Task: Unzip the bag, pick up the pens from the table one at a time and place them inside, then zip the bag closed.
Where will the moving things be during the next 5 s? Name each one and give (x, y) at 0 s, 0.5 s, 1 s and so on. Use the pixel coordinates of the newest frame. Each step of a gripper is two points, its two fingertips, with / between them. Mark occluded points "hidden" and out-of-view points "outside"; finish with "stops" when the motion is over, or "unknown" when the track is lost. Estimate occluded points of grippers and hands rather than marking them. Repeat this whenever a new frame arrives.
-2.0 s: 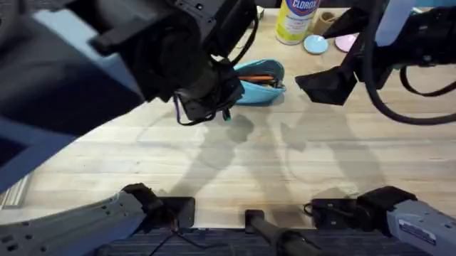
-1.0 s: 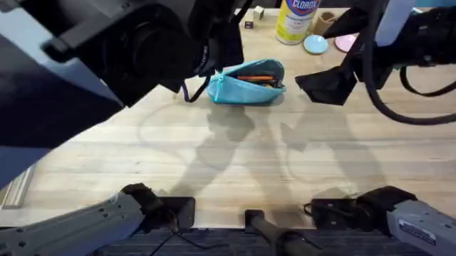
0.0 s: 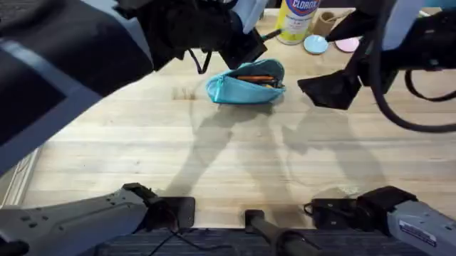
green and black pen: (253, 42) (265, 55) (252, 72) (252, 77) stops
robot's left gripper: (257, 42)/(257, 42) (264, 55)/(264, 55) (256, 72)/(256, 72) (253, 78)/(253, 78) (249, 65)/(255, 92) (245, 49)/(256, 72) (209, 31)/(226, 56) (190, 35)/(206, 62) (167, 42)/(178, 77) (167, 54)/(176, 89) (170, 62)/(178, 93)
robot's right gripper: (300, 79)/(325, 39) (313, 74)/(344, 32) (313, 74)/(345, 32) (313, 74)/(345, 32) (314, 75)/(345, 34) (314, 76)/(345, 34) (318, 73)/(351, 32) (316, 73)/(349, 33) (316, 73)/(349, 33) (316, 70)/(350, 30) (311, 64)/(350, 38)

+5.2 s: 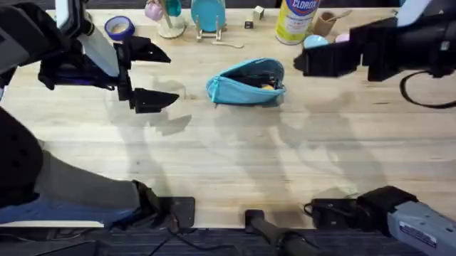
robot's right gripper: (299, 60)/(334, 50) (291, 47)/(317, 72) (275, 58)/(307, 82) (210, 76)/(249, 90) (200, 78)/(236, 94) (195, 80)/(228, 94) (196, 81)/(227, 93) (201, 81)/(224, 91) (212, 83)/(213, 84) (213, 84)/(213, 84) (212, 72)/(212, 72)

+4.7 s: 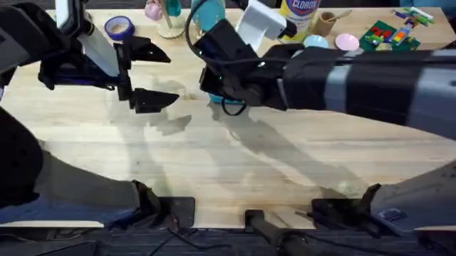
robot's left gripper: (170, 62)/(178, 93) (170, 62)/(178, 93) (170, 62)/(178, 93) (170, 62)/(178, 93) (171, 63)/(178, 94) (190, 70)/(194, 99) (212, 72)/(212, 100) (224, 71)/(224, 99) (224, 81)/(224, 82) stops
robot's right gripper: (213, 82)/(213, 82) (214, 70)/(214, 70) (216, 69)/(216, 69) (216, 69)/(216, 69) (216, 69)/(216, 69) (216, 69)/(216, 69) (216, 69)/(216, 69) (216, 69)/(216, 69) (216, 70)/(216, 70) (218, 71)/(219, 71) (247, 66)/(247, 66)

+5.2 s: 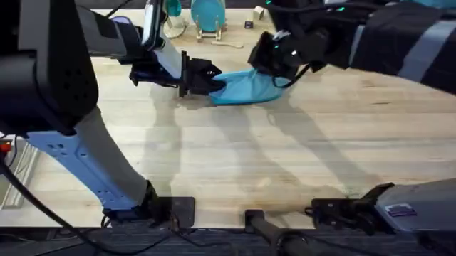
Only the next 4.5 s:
robot's left gripper: (225, 81)/(225, 81) (227, 81)/(227, 81) (229, 81)/(229, 81) (229, 81)/(229, 81) (228, 81)/(228, 82) (226, 81)/(226, 81) (226, 81)/(226, 81) (226, 66)/(226, 94) (225, 68)/(226, 96) (207, 59)/(215, 89)
robot's right gripper: (259, 66)/(259, 66) (295, 60)/(295, 60) (302, 61)/(302, 61) (301, 72)/(301, 72) (301, 62)/(307, 67) (309, 26)/(342, 36) (310, 39)/(346, 26) (312, 39)/(348, 23) stops

